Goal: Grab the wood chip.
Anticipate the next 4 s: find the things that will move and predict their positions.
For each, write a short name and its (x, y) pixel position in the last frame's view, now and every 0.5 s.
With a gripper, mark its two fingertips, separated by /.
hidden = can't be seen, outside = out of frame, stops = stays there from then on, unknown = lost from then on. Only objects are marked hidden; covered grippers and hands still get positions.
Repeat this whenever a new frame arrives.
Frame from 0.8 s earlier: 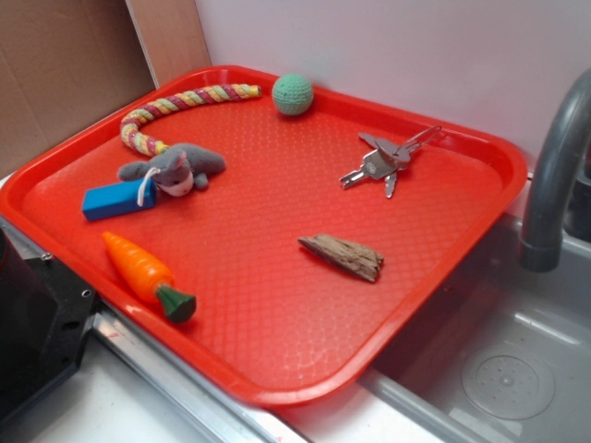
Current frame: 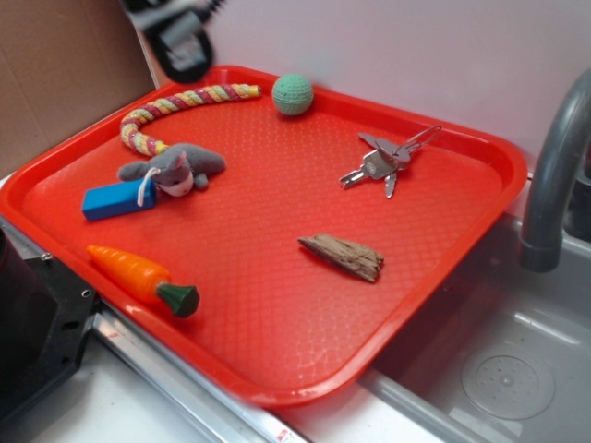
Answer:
brown wood chip: (344, 257) (344, 257) (344, 257) (344, 257) (344, 257) (344, 257) (344, 257) (286, 206) (228, 155)
robot's right gripper: (168, 38)/(195, 71) (219, 52)/(236, 93) (327, 171)/(299, 217) (416, 209)/(364, 256) (394, 217)/(343, 269) (346, 223)/(295, 281) (368, 232)/(324, 282) (382, 245)/(358, 274) (285, 190)/(274, 215)

